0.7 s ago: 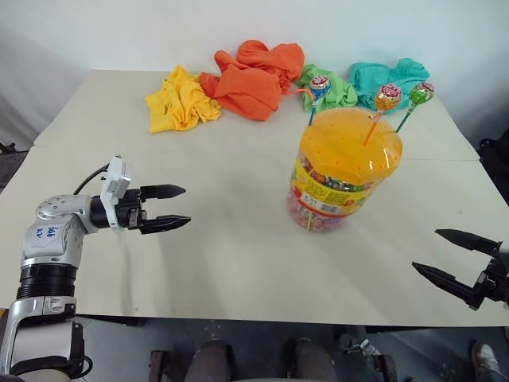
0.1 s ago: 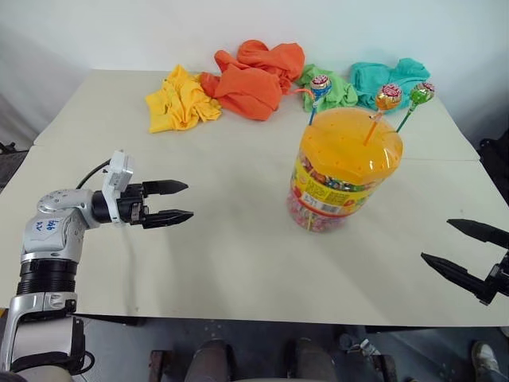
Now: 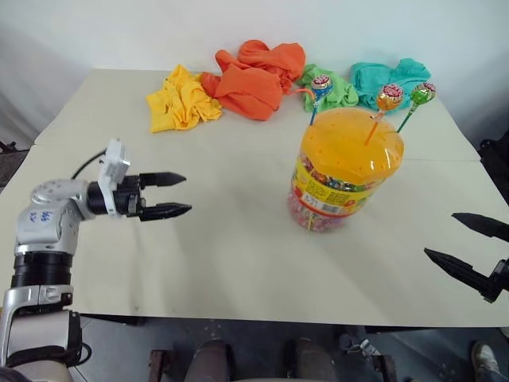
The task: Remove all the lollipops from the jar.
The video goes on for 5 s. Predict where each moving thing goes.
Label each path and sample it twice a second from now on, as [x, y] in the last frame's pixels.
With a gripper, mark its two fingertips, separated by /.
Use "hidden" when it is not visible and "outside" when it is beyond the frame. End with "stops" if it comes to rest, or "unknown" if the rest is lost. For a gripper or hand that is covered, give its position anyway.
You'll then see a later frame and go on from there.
blue lollipop: [319, 95] [319, 95] [319, 95] [324, 88] [316, 63] [246, 118] [193, 194] [183, 202] [182, 202] [182, 202] hidden
orange lollipop: [383, 108] [385, 108] [387, 108] [390, 108] [394, 109] [394, 109] [394, 109] [394, 109] [398, 109] [402, 109] [406, 107]
green lollipop: [418, 102] [419, 102] [420, 101] [421, 101] [421, 101] [421, 101] [421, 101] [421, 101] [425, 101] stops
left gripper: [187, 178]/[192, 207] [241, 140]/[250, 169] [296, 102]/[307, 132] [326, 88]/[334, 104] [322, 72]/[326, 75] [250, 124]/[252, 127] [197, 195]/[198, 200] [197, 192]/[199, 198] [270, 135]/[270, 163] [353, 85]/[349, 128] [385, 97]/[385, 121]
right gripper: [452, 215]/[424, 249] [476, 205]/[446, 240] [499, 196]/[468, 231] [507, 186]/[481, 221] [507, 177]/[475, 214] [491, 182]/[455, 221] [461, 180]/[432, 217] [458, 174]/[430, 211] [475, 167]/[443, 204] [492, 165]/[455, 202] [500, 166]/[463, 204]

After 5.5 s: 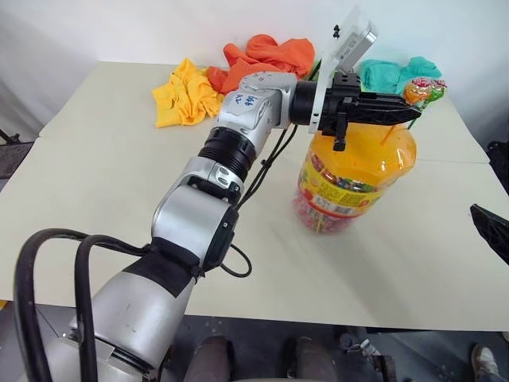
orange lollipop: [410, 105] [334, 57] [223, 156] [202, 191] [201, 202] [200, 213] stops
green lollipop: [429, 101] [422, 99] [418, 98] [416, 97] [413, 96] [410, 95] [413, 92] [415, 89] [449, 107] [481, 162] [435, 228]
left gripper: [418, 109]/[422, 114] [342, 60]/[346, 65] [228, 155]/[231, 160] [215, 158]/[217, 172] [226, 130]/[227, 156] [237, 102]/[236, 140] [237, 111]/[230, 152] [232, 117]/[225, 159] [230, 129]/[222, 170] [228, 148]/[219, 186] [227, 162]/[219, 199]
right gripper: [507, 168]/[471, 206] [507, 166]/[467, 204] [488, 159]/[452, 193] [486, 151]/[453, 184] [490, 143]/[458, 174] [495, 135]/[464, 165] [446, 103]/[424, 122] [399, 92]/[393, 98] [423, 107]/[420, 111] [457, 162]/[454, 166] [423, 226]/[421, 229]

